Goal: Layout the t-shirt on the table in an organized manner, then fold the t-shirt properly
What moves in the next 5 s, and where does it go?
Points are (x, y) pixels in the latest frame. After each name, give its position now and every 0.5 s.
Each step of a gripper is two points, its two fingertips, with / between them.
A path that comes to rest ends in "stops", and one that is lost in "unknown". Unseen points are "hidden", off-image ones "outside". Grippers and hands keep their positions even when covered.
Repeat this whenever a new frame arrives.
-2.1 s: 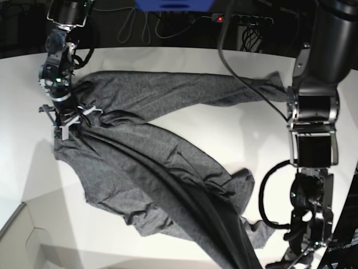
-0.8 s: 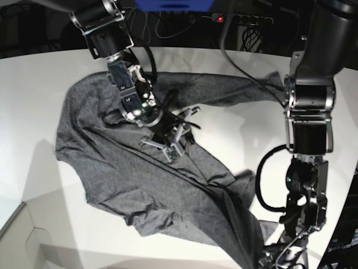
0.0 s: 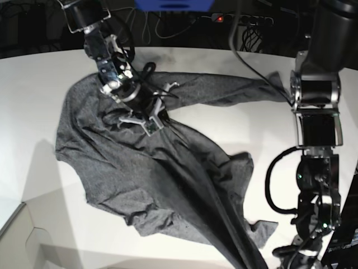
robot's left gripper: outside outside (304, 239)/(304, 239) (299, 221)/(298, 221) (310, 218)/(310, 219) (278, 267)/(278, 267) outside (276, 263)/(276, 264) stops
robot's right gripper: (167, 122)/(167, 123) (138, 118)/(137, 119) (122, 111)/(122, 112) (120, 104)/(119, 104) (120, 108)/(119, 109) (127, 136)/(125, 136) (163, 127)/(148, 135) (205, 110)/(192, 119) (217, 113)/(199, 126) (217, 114)/(203, 124) (217, 121)/(216, 121)

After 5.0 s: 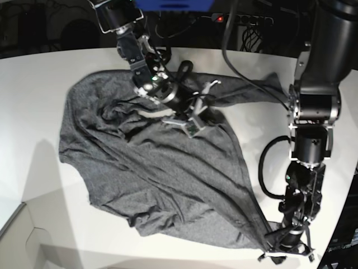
gray long-sleeved t-shirt: (162, 156) (185, 154) (188, 150) (189, 149) (188, 149) (187, 150) (187, 150) (187, 150) (183, 150) (174, 152) (174, 152)
robot's left gripper: (275, 263)/(275, 263) outside (309, 258)/(309, 259) (304, 248)/(304, 248) (312, 244)/(300, 253) (310, 211)/(300, 221) (268, 161)/(257, 169) (259, 144)/(258, 144) (280, 143)/(280, 143) (294, 163)/(294, 163) (271, 169)/(270, 170)
robot's right gripper: (217, 121)/(216, 121) (275, 84)/(275, 85) (282, 62)/(281, 64) (283, 76)/(282, 77) (287, 68)/(282, 85) (236, 123)/(224, 136) (168, 171)/(154, 176) (120, 190)/(119, 190) (78, 184)/(78, 184) (45, 187)/(44, 187) (56, 178)/(55, 178)

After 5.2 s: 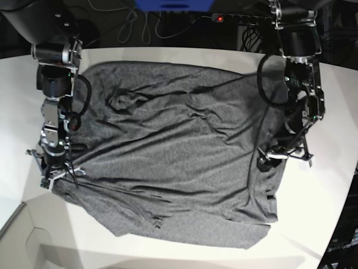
robot's left gripper: (273, 161)/(261, 170) (278, 151)/(266, 163) (269, 155)/(261, 162) (264, 157)/(264, 157) (267, 163)/(267, 163) (271, 157)/(262, 164) (270, 157)/(267, 159) (270, 166)/(269, 167) (295, 159)/(295, 160) (301, 157)/(296, 161) (298, 151)/(292, 162)

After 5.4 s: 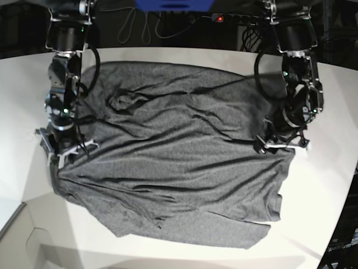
gray long-sleeved t-shirt: (174, 152) (173, 154) (172, 157) (172, 157) (172, 157) (172, 157) (171, 158) (169, 160) stops
robot's left gripper: (266, 142)/(258, 152) (287, 149)/(277, 158) (299, 177)/(287, 186) (304, 117)/(292, 125) (294, 88)/(283, 96) (285, 98)/(278, 103) (280, 118)/(280, 119) (270, 137)/(269, 138) (274, 147)/(267, 152) (273, 124)/(260, 134) (265, 123)/(257, 127)
robot's right gripper: (72, 162)/(65, 160) (58, 159)/(52, 158) (42, 182)/(36, 180) (47, 127)/(40, 125) (52, 109)/(45, 107) (52, 99)/(45, 97) (52, 99)/(45, 98) (52, 97)/(44, 96) (52, 96)/(45, 94) stops

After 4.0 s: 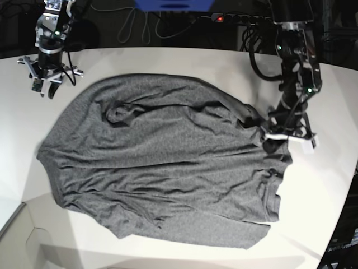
robot's left gripper: (274, 147)/(267, 152) (273, 124)/(260, 134) (265, 123)/(257, 127) (261, 125)/(249, 130) (256, 117)/(244, 122) (252, 113)/(252, 114) (282, 86)/(282, 86) (278, 82)/(278, 83) (306, 78)/(297, 87) (284, 122)/(274, 131) (271, 126)/(266, 130)

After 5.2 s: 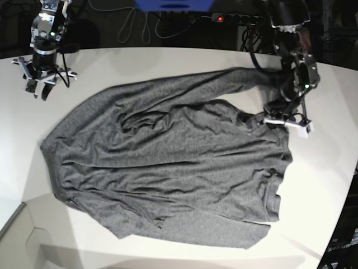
gray long-sleeved t-shirt: (171, 157) (185, 148) (184, 147) (183, 147) (179, 143) (177, 141) (177, 141) (177, 141) (177, 141) (177, 140) (180, 140)
robot's left gripper: (271, 123)/(270, 123) (297, 109)/(296, 110) (296, 108)/(295, 109) (296, 109)/(295, 109) (293, 111)/(293, 111) (292, 113)/(291, 114) (305, 98)/(300, 106) (299, 103)/(294, 110) (295, 107)/(290, 113) (304, 106)/(304, 107) (325, 104)/(325, 105)
robot's right gripper: (45, 97)/(38, 96) (52, 99)/(45, 98) (107, 114)/(99, 115) (86, 92)/(84, 92) (66, 78)/(65, 78) (68, 89)/(67, 89) (70, 90)/(68, 90) stops

